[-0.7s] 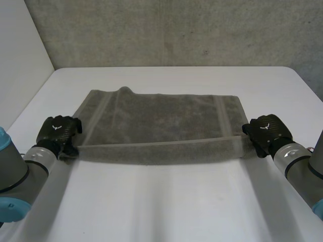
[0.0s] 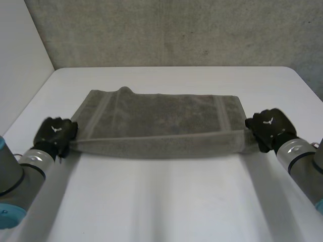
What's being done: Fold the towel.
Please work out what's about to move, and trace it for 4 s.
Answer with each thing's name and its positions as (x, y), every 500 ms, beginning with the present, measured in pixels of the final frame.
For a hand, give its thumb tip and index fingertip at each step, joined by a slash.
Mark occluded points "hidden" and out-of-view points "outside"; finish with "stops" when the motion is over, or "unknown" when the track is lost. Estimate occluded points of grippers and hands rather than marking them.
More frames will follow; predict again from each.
gray towel: (161, 126) (169, 143) (175, 155) (171, 149) (173, 149) (185, 150) (185, 153) (185, 155) (174, 154)
left robot hand: (67, 152)/(76, 128) (67, 148)/(81, 120) (71, 143)/(88, 111) (84, 136)/(98, 99) (81, 141)/(91, 95) (84, 141)/(88, 94) (87, 145)/(91, 98) (114, 145)/(124, 94) (115, 122)/(123, 64)
right robot hand: (264, 150)/(247, 124) (282, 152)/(261, 126) (292, 148)/(269, 121) (275, 135)/(258, 99) (281, 162)/(263, 128) (278, 162)/(265, 137) (185, 163)/(177, 139) (201, 171)/(190, 147) (176, 182)/(161, 157)

